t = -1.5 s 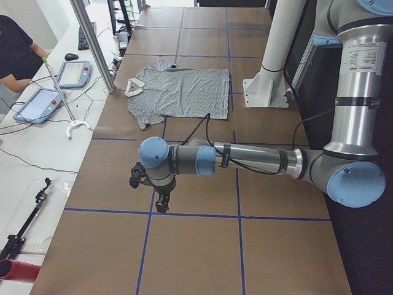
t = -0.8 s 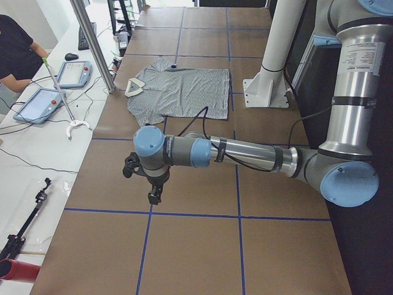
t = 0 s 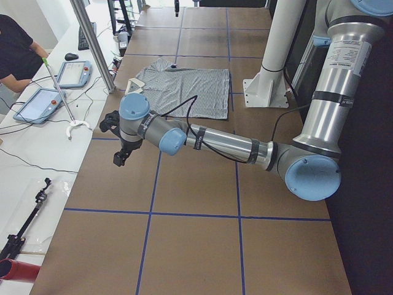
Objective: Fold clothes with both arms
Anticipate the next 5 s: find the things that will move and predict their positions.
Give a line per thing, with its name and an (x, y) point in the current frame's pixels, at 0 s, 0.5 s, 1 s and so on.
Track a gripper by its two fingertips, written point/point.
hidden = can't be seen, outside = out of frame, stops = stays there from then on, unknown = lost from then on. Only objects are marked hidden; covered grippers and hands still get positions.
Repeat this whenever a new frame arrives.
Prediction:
robot's left gripper: (123, 162)/(138, 147) (126, 152)/(138, 138) (123, 143)/(134, 129) (124, 138)/(134, 124) stops
robot's right gripper: (176, 19)/(175, 14) (160, 36)/(161, 31) (156, 52)/(157, 46) (159, 60)/(160, 54) (160, 62)/(160, 56) (160, 62)/(160, 60) (160, 61)/(160, 61) (157, 61)/(157, 61) (161, 63)/(161, 63) (157, 71)/(157, 71) (152, 74)/(152, 74)

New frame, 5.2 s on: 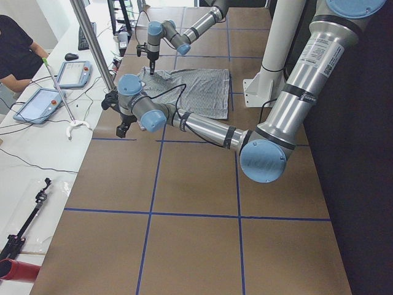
robot's left gripper: (124, 136)/(134, 122) (130, 126)/(139, 113) (143, 118)/(146, 105) (145, 128)/(145, 116) (144, 130)/(144, 119) (143, 132)/(143, 123) (143, 129)/(142, 126) (142, 118)/(142, 117) (145, 98)/(145, 97) (147, 94)/(147, 93) (146, 93)/(146, 91)
robot's right gripper: (151, 74)/(151, 74) (151, 76)/(151, 70) (161, 63)/(162, 56) (169, 55)/(170, 49) stops

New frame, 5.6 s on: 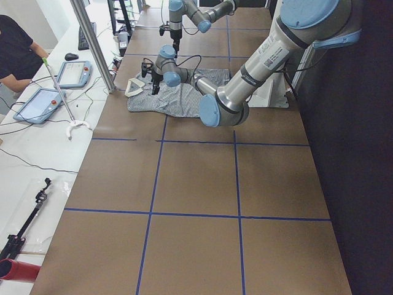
robot's left gripper: (152, 94)/(151, 82) (164, 96)/(166, 84) (170, 94)/(172, 81) (170, 92)/(172, 80) (170, 92)/(172, 79) (170, 91)/(172, 79) (170, 91)/(172, 79) (170, 91)/(172, 79) (187, 101)/(186, 88) (216, 116)/(210, 106) (226, 119)/(219, 110)
robot's right gripper: (174, 58)/(176, 51) (194, 65)/(196, 58) (214, 71)/(217, 64) (220, 73)/(223, 66) (223, 74)/(226, 66) (224, 75)/(227, 68) (226, 73)/(227, 72) (226, 71)/(226, 71) (223, 67)/(223, 67) (220, 65)/(220, 65) (220, 64)/(220, 64)

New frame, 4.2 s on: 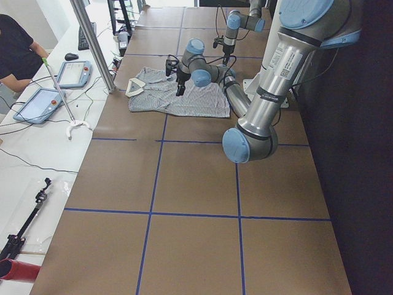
striped polo shirt: (180, 92) (180, 92) (181, 91) (181, 91) (181, 91) (182, 89) (182, 88) (188, 86) (203, 86) (199, 89) (193, 91)
robot's left gripper: (199, 107)/(196, 95) (222, 118)/(216, 108) (227, 120)/(220, 110) (229, 121)/(222, 111) (229, 120)/(224, 112) (227, 114)/(226, 113) (227, 110)/(227, 110) (233, 99)/(232, 99) (254, 85)/(254, 85) (251, 85)/(251, 85) (218, 89)/(218, 89)
robot's right gripper: (221, 66)/(221, 66) (220, 65)/(220, 64) (219, 64)/(220, 64) (219, 64)/(219, 64) (219, 64)/(219, 64) (219, 64)/(219, 64) (219, 63)/(219, 63) (225, 58)/(225, 57) (242, 49)/(242, 49) (232, 49)/(232, 49) (204, 51)/(204, 51)

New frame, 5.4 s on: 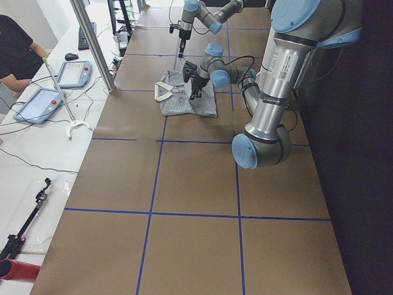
robot's left gripper: (195, 98)/(195, 98) (184, 104)/(184, 104) (175, 109)/(175, 108) (166, 113)/(166, 112) (164, 114)/(163, 114) (162, 114)/(162, 114) (162, 112)/(162, 112) (163, 115)/(162, 107) (165, 115)/(163, 103) (165, 113)/(163, 101) (166, 110)/(164, 98)
robot's right gripper: (184, 57)/(184, 56) (169, 61)/(169, 61) (164, 62)/(164, 62) (163, 62)/(164, 62) (164, 63)/(164, 62) (164, 63)/(164, 63) (164, 63)/(164, 63) (164, 64)/(165, 61) (169, 64)/(172, 59) (190, 67)/(193, 61) (198, 70)/(201, 64)

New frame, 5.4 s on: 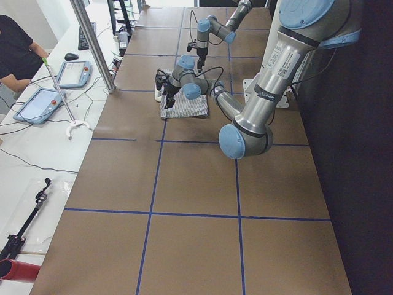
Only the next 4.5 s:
striped polo shirt: (183, 93) (183, 93) (183, 93) (190, 90) (203, 83) (210, 81) stops
robot's left gripper: (166, 109)/(164, 96) (166, 109)/(164, 96) (166, 109)/(164, 97) (166, 108)/(165, 95) (166, 106)/(165, 94) (167, 106)/(165, 93) (177, 103)/(175, 91) (206, 102)/(200, 92) (225, 106)/(218, 97) (225, 108)/(218, 99)
robot's right gripper: (199, 73)/(202, 66) (200, 74)/(203, 68) (202, 72)/(202, 72) (204, 69)/(204, 68) (224, 63)/(224, 63) (243, 63)/(243, 62) (230, 58)/(232, 54) (214, 47)/(217, 44) (209, 45)/(212, 42) (208, 44)/(211, 42)

